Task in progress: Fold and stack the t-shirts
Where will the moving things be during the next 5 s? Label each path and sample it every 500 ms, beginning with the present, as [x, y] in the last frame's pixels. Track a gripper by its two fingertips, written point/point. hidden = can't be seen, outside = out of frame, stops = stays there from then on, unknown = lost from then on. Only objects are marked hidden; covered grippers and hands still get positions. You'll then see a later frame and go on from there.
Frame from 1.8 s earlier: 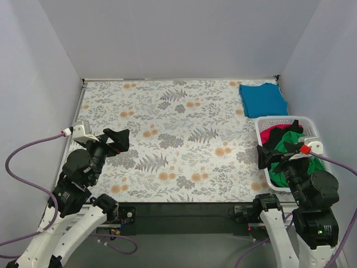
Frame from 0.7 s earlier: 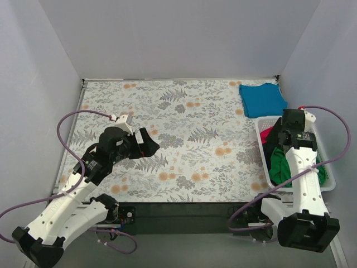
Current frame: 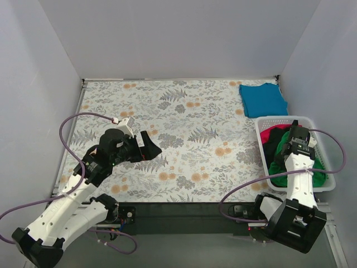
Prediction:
green t-shirt: [295, 161] [293, 149] [277, 128] [221, 136] [188, 147] [186, 147] [186, 147] [186, 147] [186, 147] [185, 148] [174, 138]
robot's left gripper: [145, 152]/[162, 150] [148, 147]/[165, 143] [149, 142]/[166, 138] [137, 140]/[153, 133] [125, 145]/[142, 137] [156, 145]/[173, 144] [189, 151]/[201, 159] [192, 148]/[201, 156] [197, 153]/[198, 154] [191, 136]/[192, 136] [128, 87]/[138, 86]
robot's right gripper: [280, 165]/[281, 166] [295, 130]/[295, 130] [286, 98]/[286, 98] [192, 114]/[192, 114] [164, 139]/[173, 131] [216, 146]/[225, 144] [225, 146]/[233, 146] [224, 149]/[232, 150] [223, 149]/[231, 149] [223, 149]/[231, 150] [219, 150]/[227, 150]

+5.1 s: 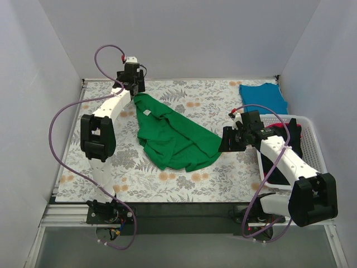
green t-shirt: [172, 137] [172, 137] [172, 137] [172, 137] [172, 137] [173, 137] [173, 137] [165, 136] [158, 135] [150, 135] [150, 135]
robot's left gripper: [127, 88]/[139, 87] [150, 118]/[165, 117] [162, 158]/[174, 161] [160, 166]/[168, 169] [160, 165]/[168, 168] [164, 162]/[165, 162] [147, 127]/[148, 127] [108, 125]/[109, 125] [94, 133]/[95, 132] [86, 135]/[86, 134] [86, 135]/[87, 134]
robot's right gripper: [219, 150]/[226, 150] [202, 157]/[207, 155] [201, 163]/[207, 162] [203, 164]/[208, 162] [204, 165]/[209, 163] [204, 165]/[209, 163] [195, 160]/[200, 158] [201, 149]/[208, 147] [205, 150]/[209, 148] [198, 152]/[202, 150] [189, 158]/[193, 155]

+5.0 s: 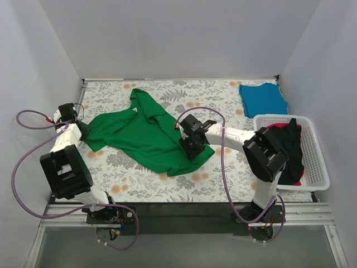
green t-shirt: [150, 135] [150, 135] [154, 134] [155, 131] [155, 128] [160, 122] stops
robot's left gripper: [86, 134]/[87, 133] [87, 135]/[87, 134] [89, 139]/[90, 138] [90, 140]/[91, 139] [91, 141]/[91, 140] [101, 148]/[101, 147] [102, 149]/[103, 148] [102, 149]/[103, 148] [102, 147]/[103, 146] stops
robot's right gripper: [189, 159]/[193, 156] [194, 156]/[194, 156] [223, 100]/[228, 98] [191, 147]/[196, 145] [204, 134]/[209, 133] [206, 123]/[211, 122] [198, 134]/[204, 133] [195, 136]/[200, 136] [193, 163]/[197, 159] [203, 142]/[210, 140] [196, 135]/[202, 135]

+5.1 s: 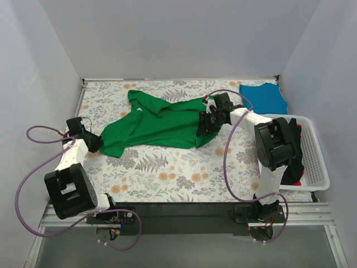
green t-shirt: [161, 123] [161, 123] [162, 124] [163, 124] [163, 124] [163, 124] [164, 124] [164, 132] [165, 136] [166, 133] [170, 121]
robot's left gripper: [102, 144]/[103, 143] [103, 144]/[103, 143] [102, 145]/[103, 144] [98, 146]/[98, 145] [97, 147]/[98, 146] [97, 146]/[98, 145] [96, 142]/[96, 141] [92, 158]/[98, 147] [103, 143]/[114, 131] [130, 139]/[137, 134] [137, 129]/[144, 120]
robot's right gripper: [196, 135]/[202, 134] [198, 138]/[200, 138] [199, 137]/[199, 137] [204, 175]/[204, 175] [200, 157]/[207, 151] [188, 151]/[194, 145] [210, 140]/[210, 140] [216, 161]/[219, 157] [213, 153]/[221, 149] [210, 139]/[217, 139] [212, 112]/[221, 112]

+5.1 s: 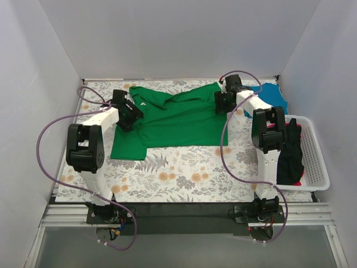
green t-shirt: [170, 120] [170, 120] [170, 120] [170, 120] [170, 120] [170, 122] [170, 122] [170, 122] [170, 121] [165, 107] [149, 109]
robot's left gripper: [133, 128]/[142, 118] [104, 149]/[114, 138] [106, 155]/[116, 146] [108, 155]/[117, 148] [110, 158]/[119, 152] [114, 157]/[115, 156] [113, 151]/[114, 151] [115, 150]/[116, 149] [116, 149]/[117, 148] [107, 126]/[108, 126] [73, 71]/[74, 70]
robot's right gripper: [216, 113]/[225, 112] [218, 138]/[231, 136] [222, 151]/[235, 150] [222, 153]/[235, 152] [221, 154]/[234, 153] [220, 148]/[234, 148] [222, 144]/[232, 146] [220, 143]/[228, 145] [222, 145]/[226, 146] [229, 138]/[229, 138] [241, 89]/[241, 89]

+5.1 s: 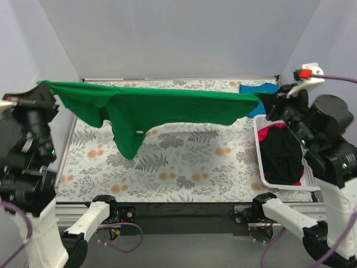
green t-shirt: [147, 109] [140, 146] [174, 169] [180, 160] [181, 157] [182, 156] [182, 155] [183, 158] [183, 162] stops
robot's left gripper: [42, 82]/[42, 80] [14, 58]/[15, 57] [128, 98]/[129, 98] [132, 100]/[133, 100] [128, 100]/[129, 99] [128, 98]/[129, 97] [126, 104]/[127, 103] [129, 123]/[130, 123] [129, 133]/[130, 132] [133, 146]/[134, 145] [125, 141]/[134, 129]
robot's right gripper: [262, 93]/[262, 93] [256, 91]/[256, 91] [230, 118]/[230, 118] [233, 116]/[233, 116] [233, 104]/[233, 104] [234, 105]/[234, 105] [240, 107]/[240, 107] [242, 119]/[242, 119] [242, 125]/[242, 125] [242, 129]/[243, 129] [238, 127]/[245, 128]

